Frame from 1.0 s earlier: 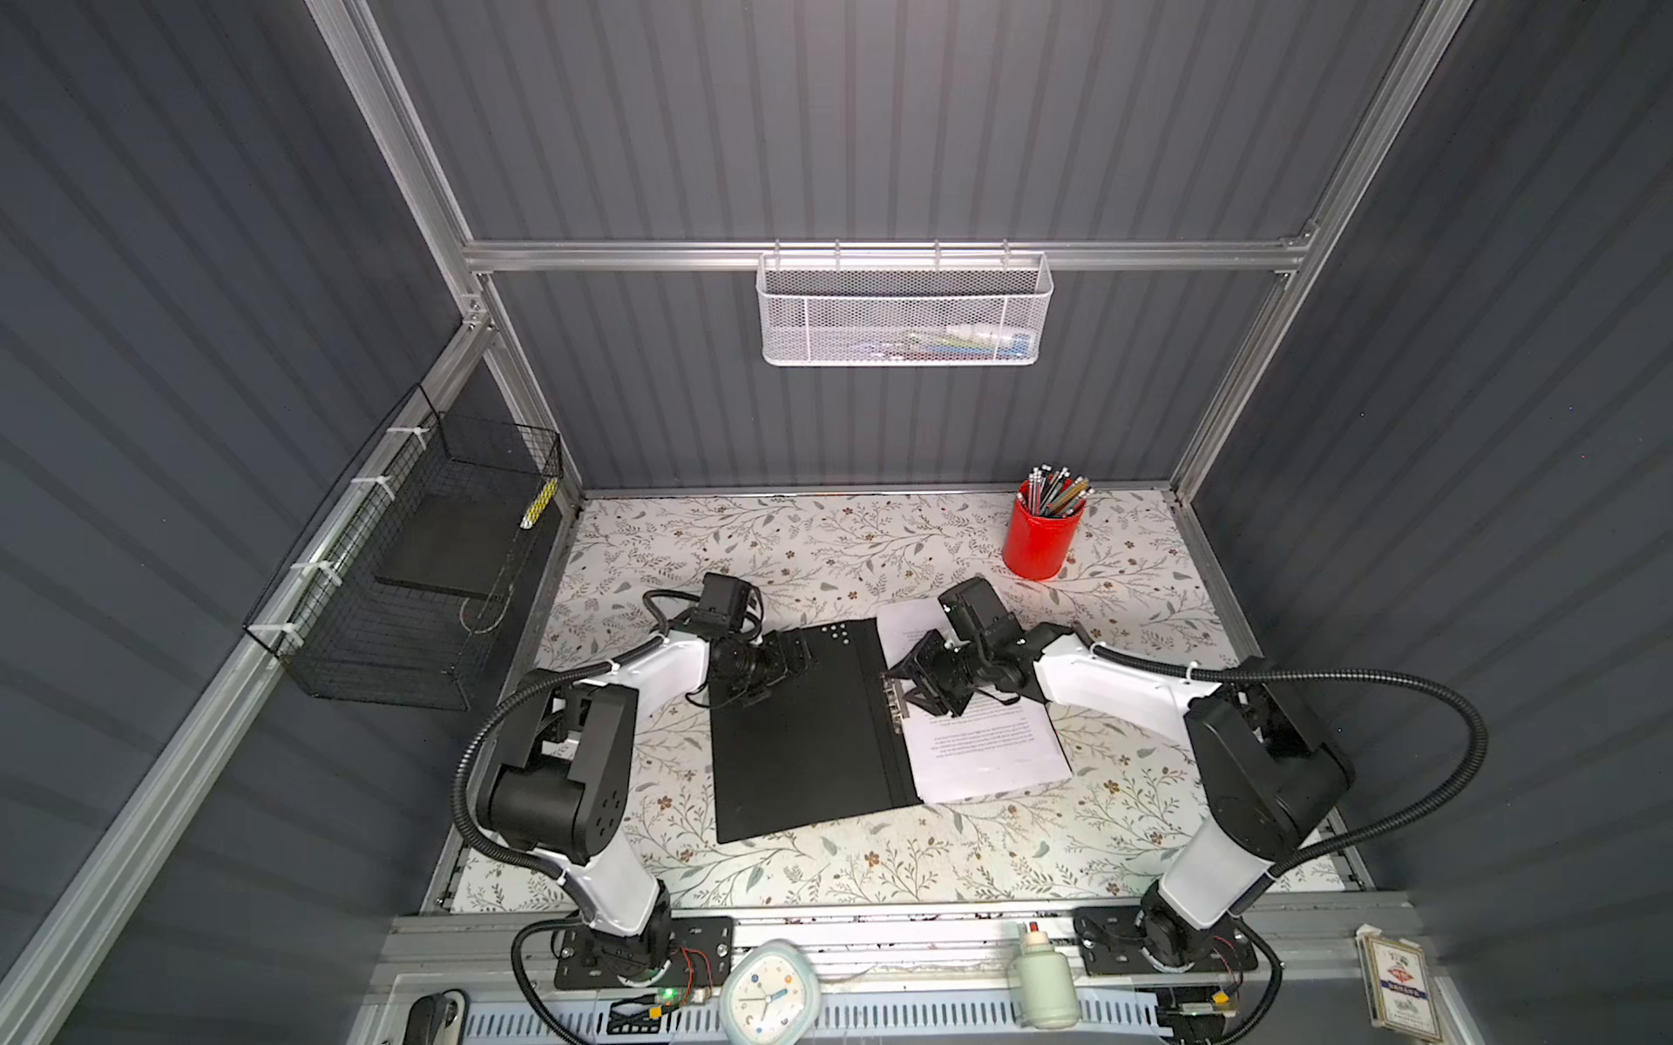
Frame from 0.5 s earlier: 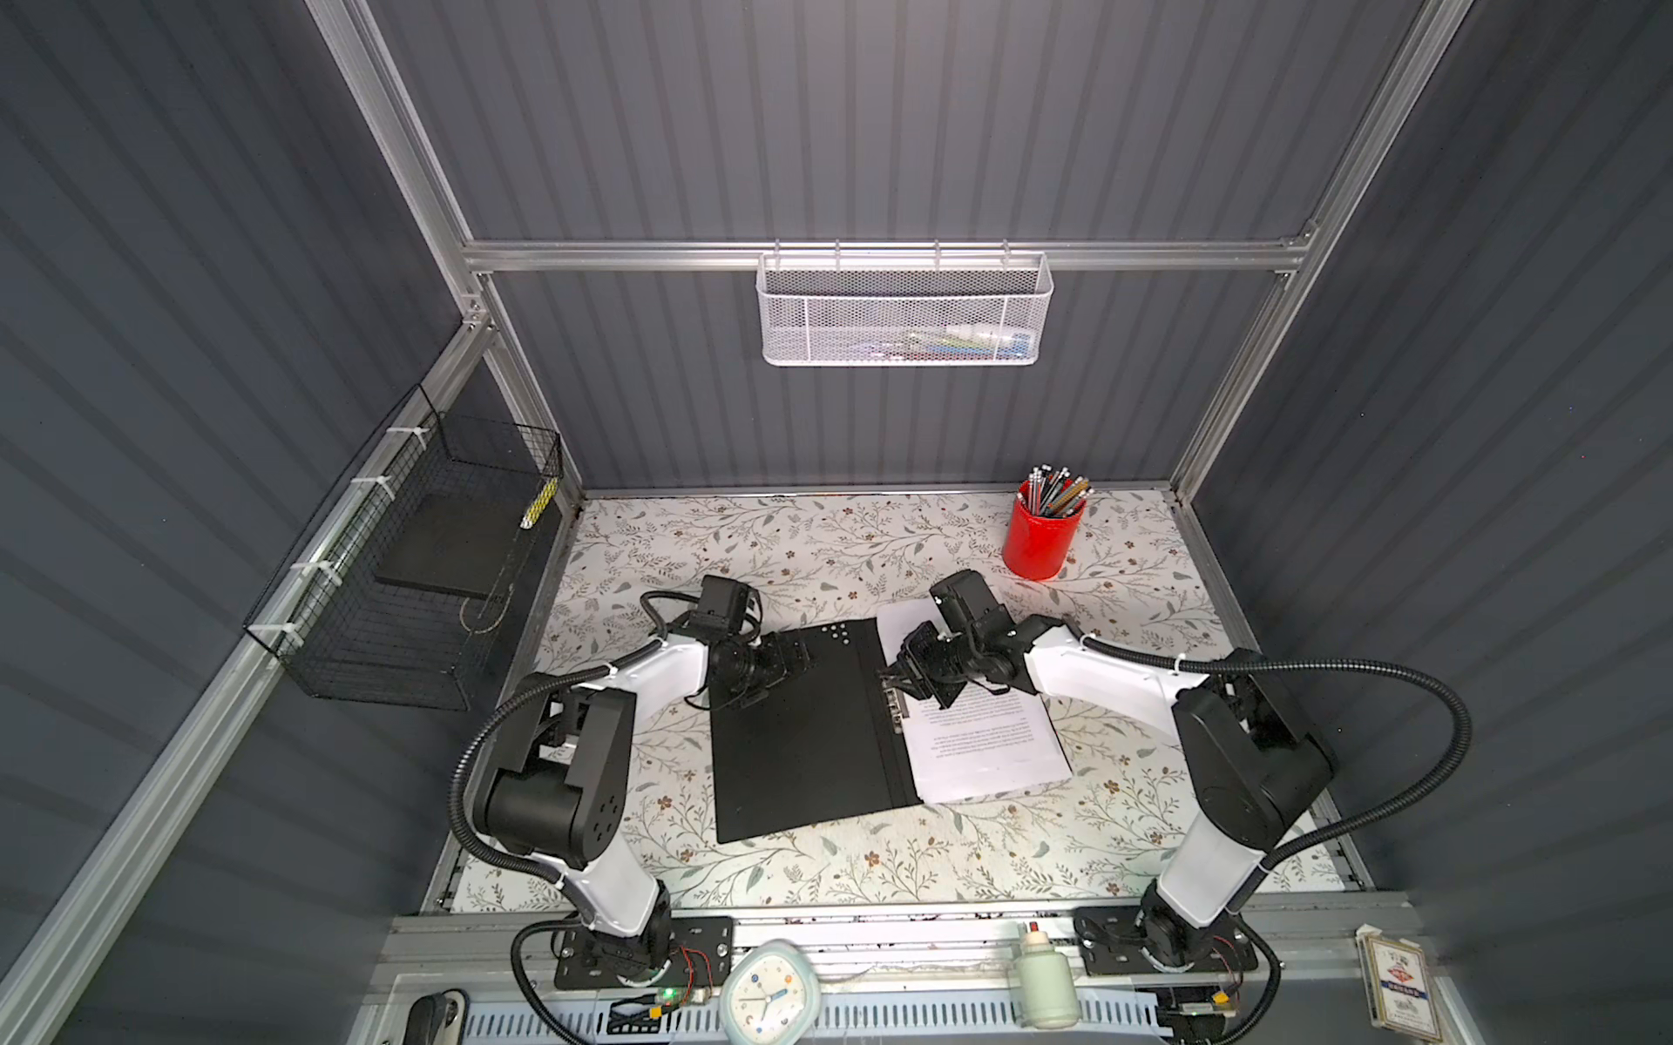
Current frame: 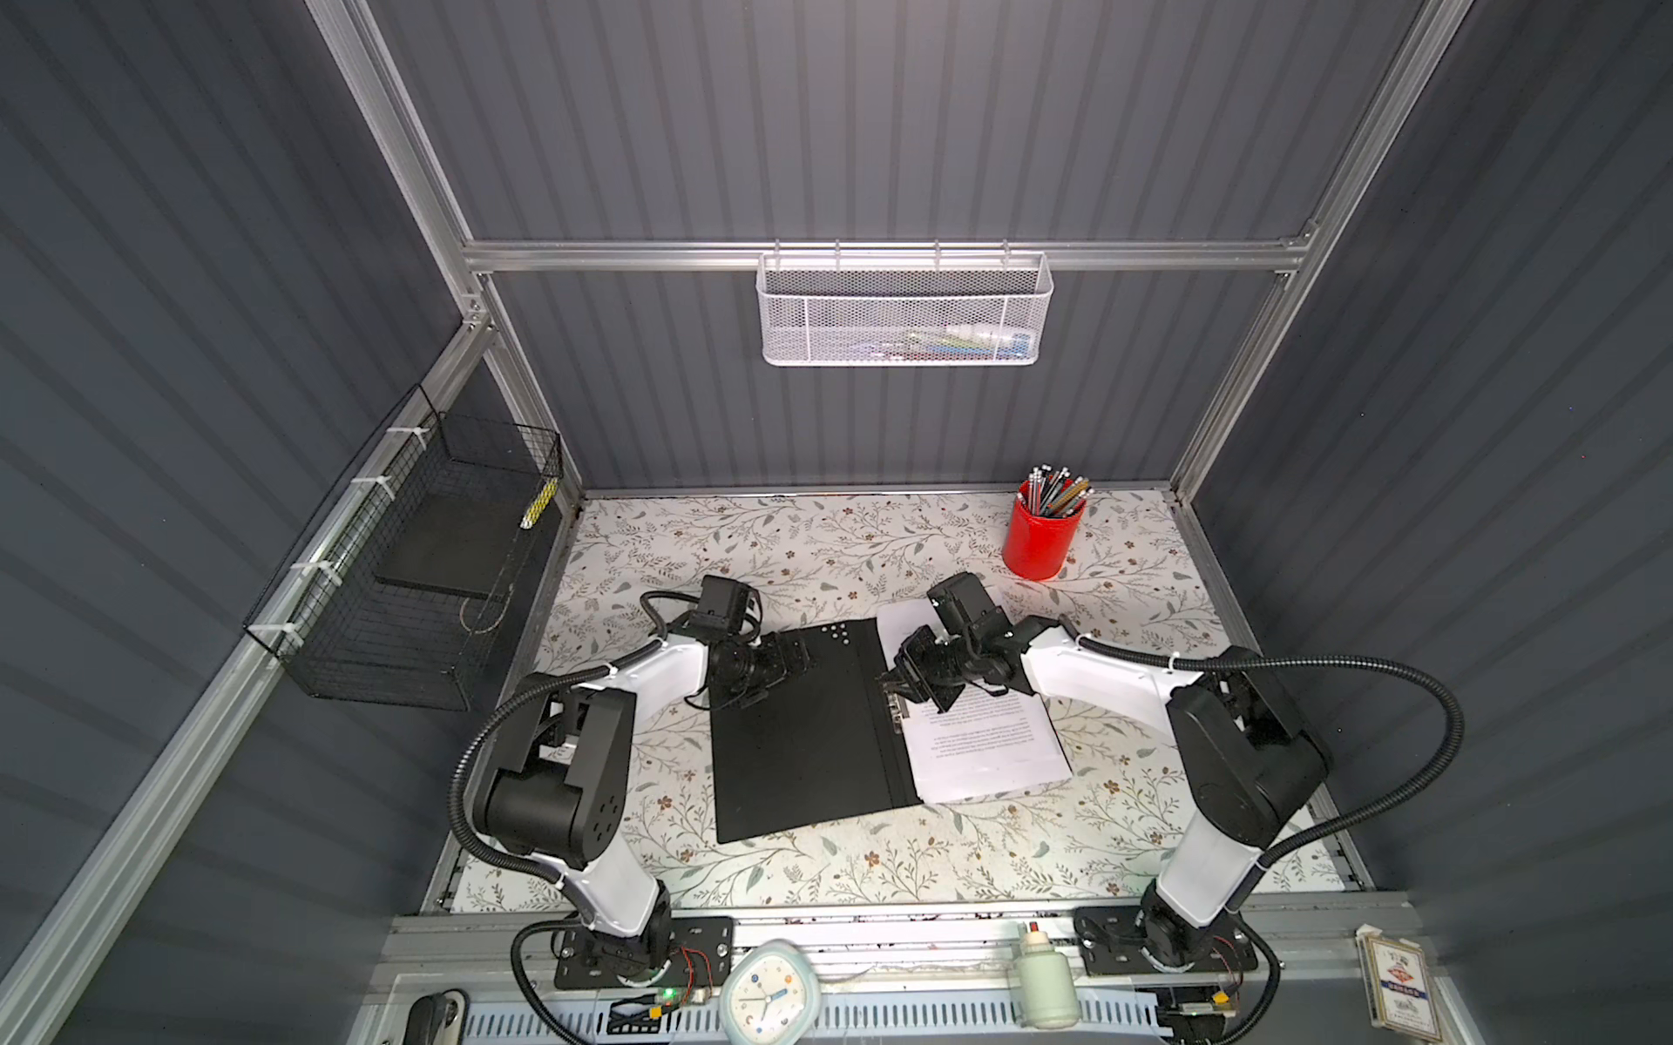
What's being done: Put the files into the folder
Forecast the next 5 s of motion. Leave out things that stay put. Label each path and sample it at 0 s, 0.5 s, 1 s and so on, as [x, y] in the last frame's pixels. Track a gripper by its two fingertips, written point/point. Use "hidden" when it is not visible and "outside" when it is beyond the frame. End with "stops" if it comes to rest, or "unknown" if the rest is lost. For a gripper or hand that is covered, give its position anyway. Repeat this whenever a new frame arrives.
robot's left gripper: [767, 690]/[816, 664] [767, 690]/[816, 664] [758, 689]/[808, 661] [753, 688]/[804, 661] [746, 687]/[797, 659] [742, 687]/[793, 659] [736, 684]/[787, 656] [736, 683]/[788, 655] [705, 682]/[764, 656] [689, 753]/[744, 719] [708, 725]/[757, 693]
robot's right gripper: [881, 679]/[886, 687] [883, 688]/[885, 692] [894, 706]/[895, 708] [902, 721]/[903, 723] [901, 731]/[902, 733] [901, 733]/[902, 734] [891, 720]/[893, 723] [883, 713]/[897, 731] [948, 635]/[987, 666] [998, 656]/[1041, 689] [993, 649]/[1030, 681]

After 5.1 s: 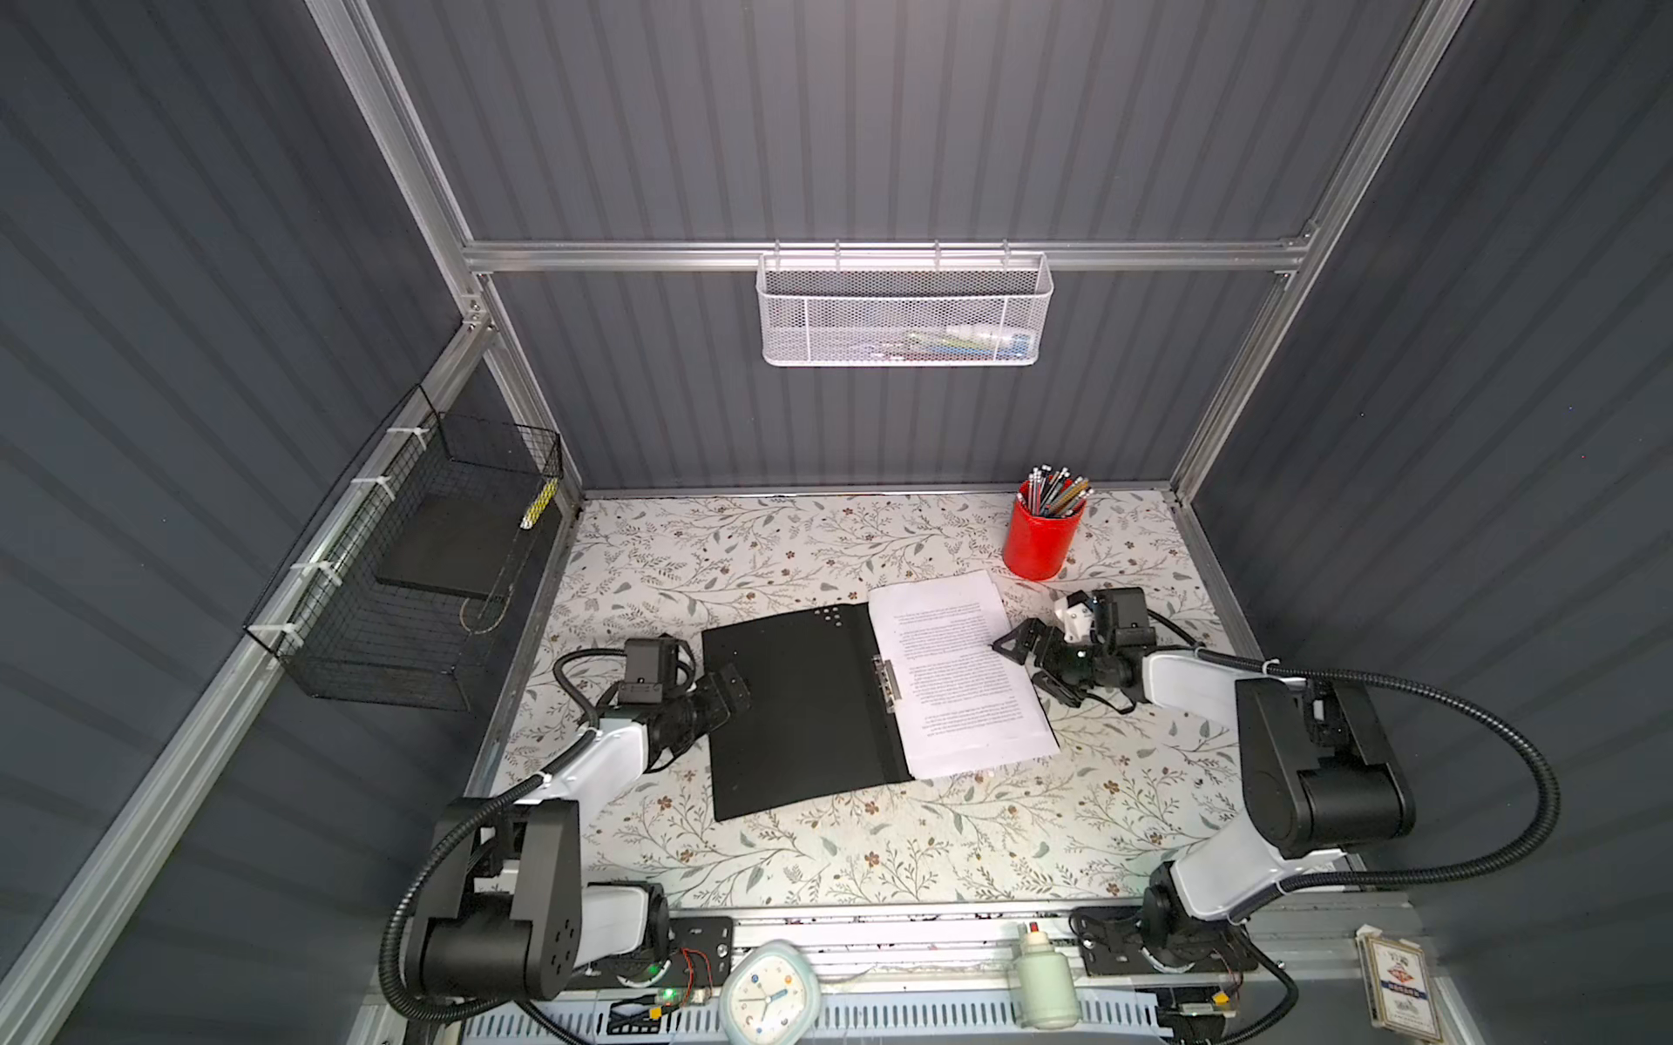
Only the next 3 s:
white printed sheets: [959, 674] [935, 674] [915, 674] hidden hidden hidden hidden
robot's left gripper: [710, 722]/[757, 690] [715, 654]/[761, 626] [840, 609]/[889, 600] [926, 660]/[977, 653] [714, 591]/[785, 581] [595, 689]/[659, 665] [631, 656]/[694, 644]
robot's right gripper: [993, 647]/[1030, 679] [983, 646]/[1019, 677] [928, 643]/[961, 679] [1043, 588]/[1077, 631] [1081, 598]/[1135, 630] [1100, 640]/[1164, 657] [1097, 620]/[1158, 631]

